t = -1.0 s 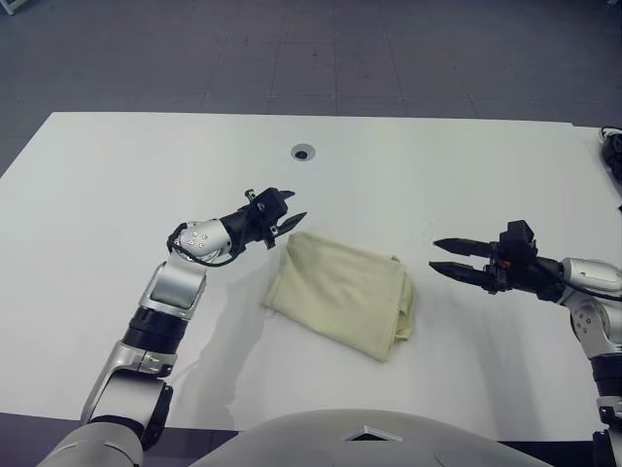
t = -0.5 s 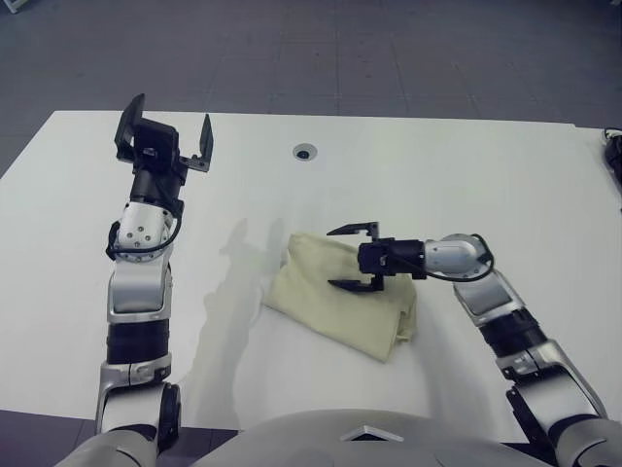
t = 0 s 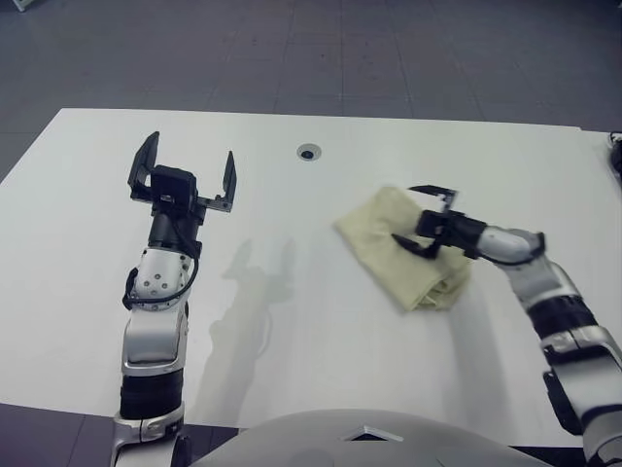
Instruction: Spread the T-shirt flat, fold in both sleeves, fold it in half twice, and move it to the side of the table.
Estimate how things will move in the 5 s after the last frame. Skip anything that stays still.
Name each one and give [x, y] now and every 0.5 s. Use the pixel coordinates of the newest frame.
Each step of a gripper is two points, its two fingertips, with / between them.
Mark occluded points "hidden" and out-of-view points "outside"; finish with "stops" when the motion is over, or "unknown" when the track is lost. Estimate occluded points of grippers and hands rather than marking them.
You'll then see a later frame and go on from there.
pale yellow folded T-shirt: [405, 250] [464, 263] [524, 277] [535, 279] stops
left gripper: [158, 131]/[230, 150] [181, 152]/[248, 164] [204, 173]/[267, 178] [224, 181]/[286, 193] [214, 177]/[277, 186] [212, 175]/[274, 183] [206, 180]/[265, 184] [200, 183]/[259, 184] [208, 182]/[261, 185] [214, 181]/[263, 186] [217, 180]/[265, 185]
right gripper: [391, 233]/[408, 188] [403, 207]/[438, 182] [415, 181]/[468, 176] [428, 177]/[489, 179] [416, 183]/[478, 181] [413, 182]/[475, 180] [414, 179]/[477, 178] [414, 178]/[478, 176] [412, 179]/[470, 175] [412, 179]/[460, 175] [413, 179]/[449, 175]

